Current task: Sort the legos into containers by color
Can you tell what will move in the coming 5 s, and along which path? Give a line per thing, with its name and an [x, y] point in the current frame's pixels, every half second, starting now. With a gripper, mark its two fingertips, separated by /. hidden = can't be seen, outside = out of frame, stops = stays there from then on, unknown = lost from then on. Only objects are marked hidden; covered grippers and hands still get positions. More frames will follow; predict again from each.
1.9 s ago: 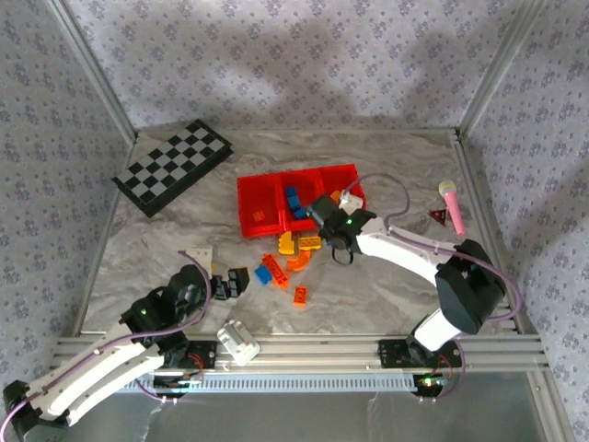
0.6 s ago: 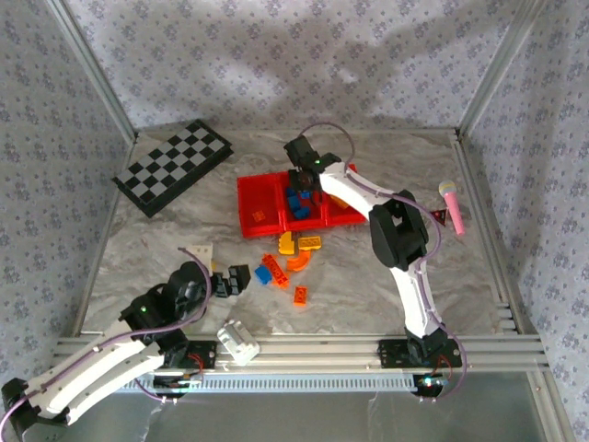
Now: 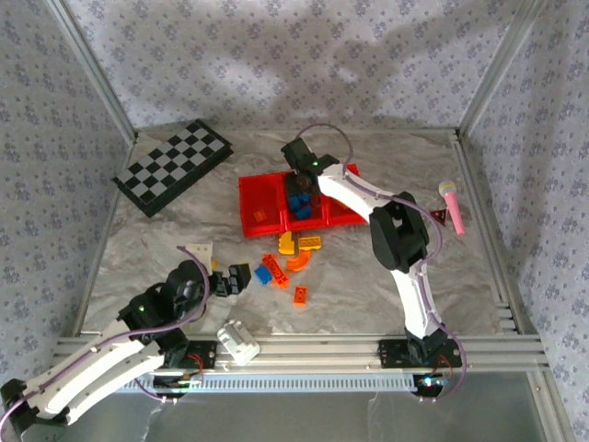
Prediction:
short orange lego brick: [300, 296] [300, 296] [300, 296] hidden hidden hidden hidden hidden hidden [263, 211] [265, 214]
robot's left gripper: [216, 264]/[245, 265] [217, 265]/[247, 265] [219, 263]/[248, 263] [217, 264]/[246, 265] [216, 267]/[246, 267] [218, 267]/[247, 267] [217, 267]/[247, 267] [214, 268]/[243, 268] [212, 270]/[241, 269] [208, 274]/[237, 272] [208, 274]/[237, 273]
robot's right gripper: [294, 186]/[313, 183] [298, 185]/[324, 183] [289, 250]/[317, 250] [284, 291]/[314, 292] [291, 299]/[317, 300] [298, 298]/[315, 299] [293, 285]/[303, 284] [279, 223]/[288, 221] [265, 202]/[273, 200] [255, 204]/[266, 202] [249, 198]/[266, 194]

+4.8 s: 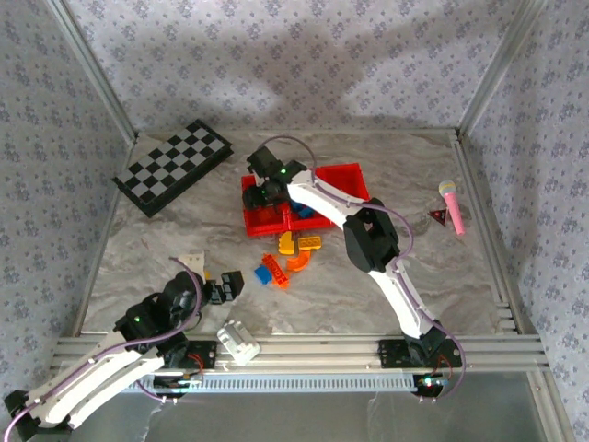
robot's left gripper: [208, 274]/[237, 273] [211, 274]/[241, 273] [218, 274]/[248, 271] [234, 273]/[264, 282] [234, 268]/[265, 280] [242, 265]/[266, 279] [249, 264]/[269, 278] [252, 270]/[267, 281] [255, 271]/[264, 277] [266, 233]/[277, 237] [302, 190]/[313, 194]
robot's right gripper: [251, 204]/[266, 201] [248, 190]/[267, 186] [279, 195]/[302, 190] [330, 207]/[353, 206] [334, 208]/[358, 209] [339, 212]/[362, 213] [341, 215]/[365, 217] [343, 220]/[367, 222] [348, 219]/[372, 222] [379, 218]/[402, 225] [385, 227]/[408, 235]

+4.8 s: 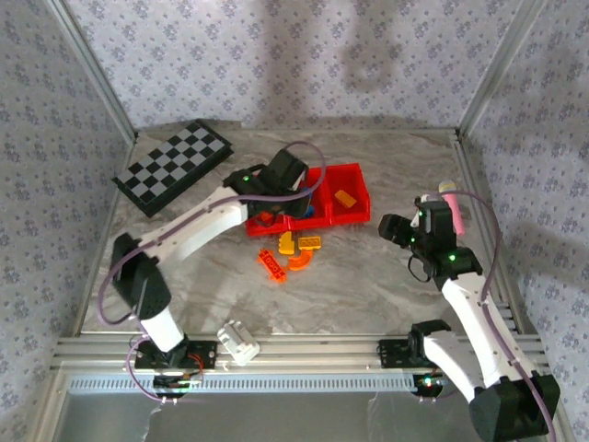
robot's left gripper: [288, 200]/[299, 204] [310, 187]/[320, 191] [297, 183]/[308, 186] [296, 183]/[313, 188] [297, 178]/[318, 186] [251, 201]/[284, 208] [220, 235]/[252, 237] [208, 237]/[240, 238] stops
robot's right gripper: [386, 223]/[408, 231] [389, 233]/[412, 242] [388, 237]/[411, 246] [389, 238]/[412, 247] [384, 241]/[406, 250] [343, 239]/[369, 238] [309, 262]/[321, 237] [306, 261]/[314, 238] [306, 255]/[314, 235] [305, 247]/[315, 229] [311, 245]/[321, 230]

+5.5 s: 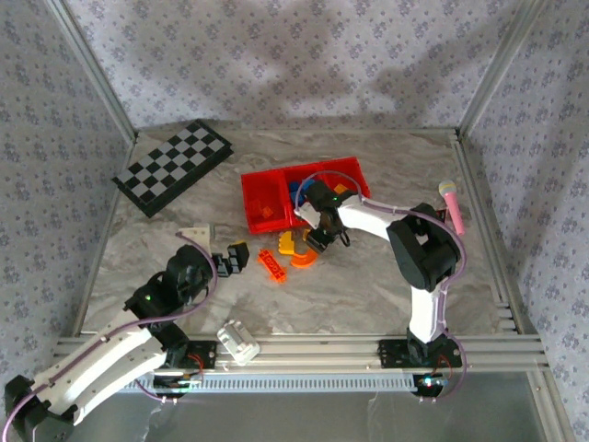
long yellow lego brick: [312, 239] [311, 238] [314, 223] [324, 210] [335, 197] [344, 185] [345, 184] hidden hidden hidden [345, 184]
robot's left gripper: [209, 242]/[241, 242] [209, 243]/[240, 242] [209, 243]/[240, 243] [209, 244]/[240, 243] [211, 246]/[242, 246] [219, 248]/[249, 251] [226, 251]/[256, 256] [218, 257]/[249, 254] [205, 265]/[233, 257] [200, 271]/[227, 263] [199, 271]/[227, 263]
robot's right gripper: [317, 246]/[328, 233] [319, 245]/[326, 237] [320, 231]/[327, 225] [346, 187]/[355, 182] [343, 183]/[352, 179] [342, 189]/[355, 184] [343, 187]/[358, 183] [324, 237]/[335, 222] [312, 272]/[313, 249] [304, 275]/[301, 254] [305, 272]/[303, 252]

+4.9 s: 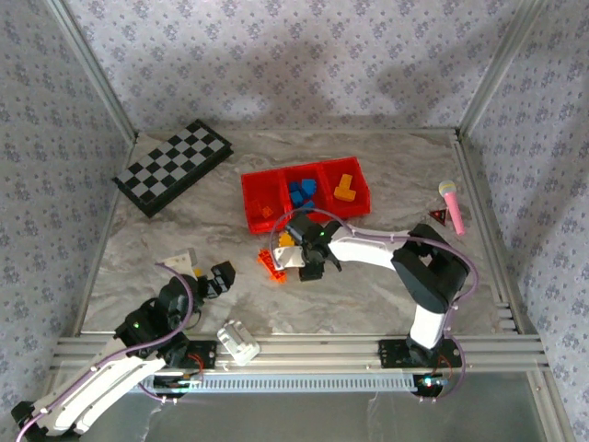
curved orange lego piece: hidden [305, 260] [303, 262] [291, 235] [279, 208] [266, 195] [260, 192] [264, 198] stops
robot's left gripper: [199, 271]/[227, 263] [199, 271]/[226, 263] [198, 271]/[226, 263] [198, 270]/[225, 262] [198, 271]/[227, 263] [199, 271]/[227, 263] [197, 273]/[225, 265] [197, 274]/[226, 266] [204, 281]/[233, 273] [238, 268]/[268, 260] [252, 269]/[280, 259]
robot's right gripper: [305, 273]/[302, 253] [305, 271]/[303, 252] [305, 270]/[304, 258] [306, 266]/[305, 256] [284, 213]/[287, 203] [255, 194]/[261, 187] [257, 190]/[269, 182] [268, 188]/[283, 182] [295, 171]/[319, 158] [388, 164]/[414, 173] [385, 184]/[412, 190]

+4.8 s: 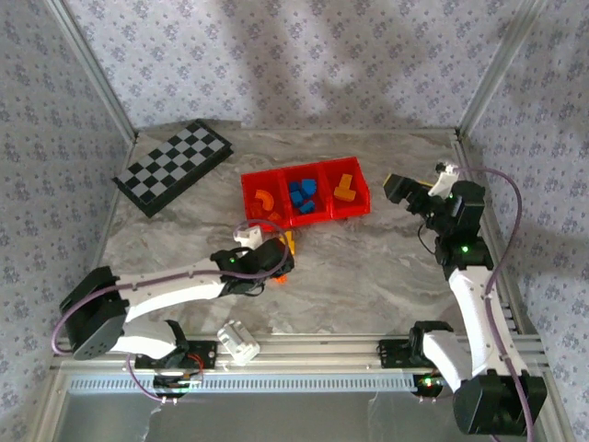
long orange lego brick: [271, 266] [271, 266] [271, 266] [273, 266] [269, 258] [259, 239] [248, 220] [255, 214] [262, 208] [268, 202] [267, 202]
robot's left gripper: [253, 265]/[283, 255] [251, 269]/[276, 257] [258, 266]/[279, 257] [263, 264]/[281, 256] [264, 264]/[277, 260] [260, 256]/[269, 254] [240, 211]/[250, 209] [253, 185]/[262, 184] [257, 192]/[267, 190] [254, 191]/[275, 188] [256, 217]/[289, 216]
robot's right gripper: [390, 176]/[416, 184] [381, 188]/[409, 194] [377, 193]/[406, 198] [375, 196]/[405, 200] [375, 198]/[405, 202] [375, 197]/[405, 202] [375, 202]/[406, 207] [376, 209]/[406, 216] [377, 215]/[409, 222] stops

